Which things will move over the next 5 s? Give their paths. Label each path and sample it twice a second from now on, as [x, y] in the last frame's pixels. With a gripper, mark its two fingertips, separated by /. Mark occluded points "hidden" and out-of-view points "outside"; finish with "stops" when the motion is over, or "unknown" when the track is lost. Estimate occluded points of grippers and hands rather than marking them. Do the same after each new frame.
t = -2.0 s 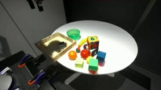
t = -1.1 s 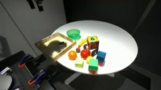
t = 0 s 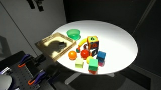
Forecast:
gripper: [41, 12]/[34, 9] [41, 12]/[34, 10] [41, 13]/[34, 10] [41, 13]/[34, 11] [42, 13]/[34, 11] [41, 15]/[36, 13] [39, 15]/[39, 15] [41, 15]/[38, 14] [42, 14]/[35, 11] [43, 13]/[36, 11] [48, 13]/[40, 11]

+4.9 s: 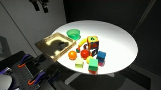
gripper: [46, 13]/[38, 11] [52, 12]/[44, 11] [58, 9]/[50, 9] [64, 5]/[56, 5] [70, 6]/[61, 5] [76, 8]/[67, 7] [80, 9]/[71, 8] [80, 9]/[71, 7] [81, 8]/[72, 7] [87, 4]/[78, 3] [97, 5]/[86, 4]

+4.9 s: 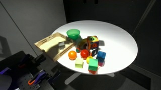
gripper: [96, 5]/[85, 4] [99, 8]/[89, 6] [98, 15]/[88, 12] [97, 20]/[88, 17] [98, 23]/[89, 19] [100, 22]/[90, 19] [99, 25]/[90, 22] [99, 25]/[90, 22] [97, 33]/[88, 29] [97, 38]/[88, 34] [98, 37]/[91, 32]

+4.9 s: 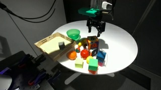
gripper: [98, 37]/[90, 33] [98, 36]/[92, 31] [97, 37]/[93, 31] [97, 36]/[95, 31] [96, 37]/[94, 32] [95, 37]/[93, 32] [93, 39]/[91, 33] [91, 40]/[89, 34] [89, 41]/[87, 35] [90, 41]/[88, 35] [92, 40]/[89, 34]

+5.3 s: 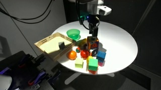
colorful soft number cube: [93, 43] [93, 43] [93, 43] [93, 43] [93, 43] [93, 43] [93, 43] [94, 42] [94, 41] [95, 38] [96, 36]
gripper: [93, 40]/[90, 34] [93, 40]/[90, 34] [92, 43]/[90, 37] [92, 42]/[90, 39] [91, 40]/[91, 40] [91, 40]/[91, 40] [91, 40]/[91, 40] [92, 39]/[92, 39] [92, 38]/[92, 38] [93, 35]/[93, 35] [94, 33]/[94, 33]

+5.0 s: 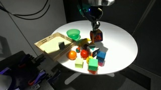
colorful soft number cube: [96, 36] [97, 35] [96, 36] [96, 36] [96, 36] [94, 33] [90, 31] [87, 28] [84, 27] [80, 26] [76, 25]
gripper: [94, 33]/[94, 33] [94, 32]/[94, 32] [94, 33]/[94, 33] [94, 33]/[94, 33] [94, 33]/[94, 33] [92, 30]/[92, 30] [89, 28]/[88, 28] [86, 25]/[86, 25] [82, 23]/[81, 23] [77, 22]/[77, 22] [74, 22]/[74, 21]

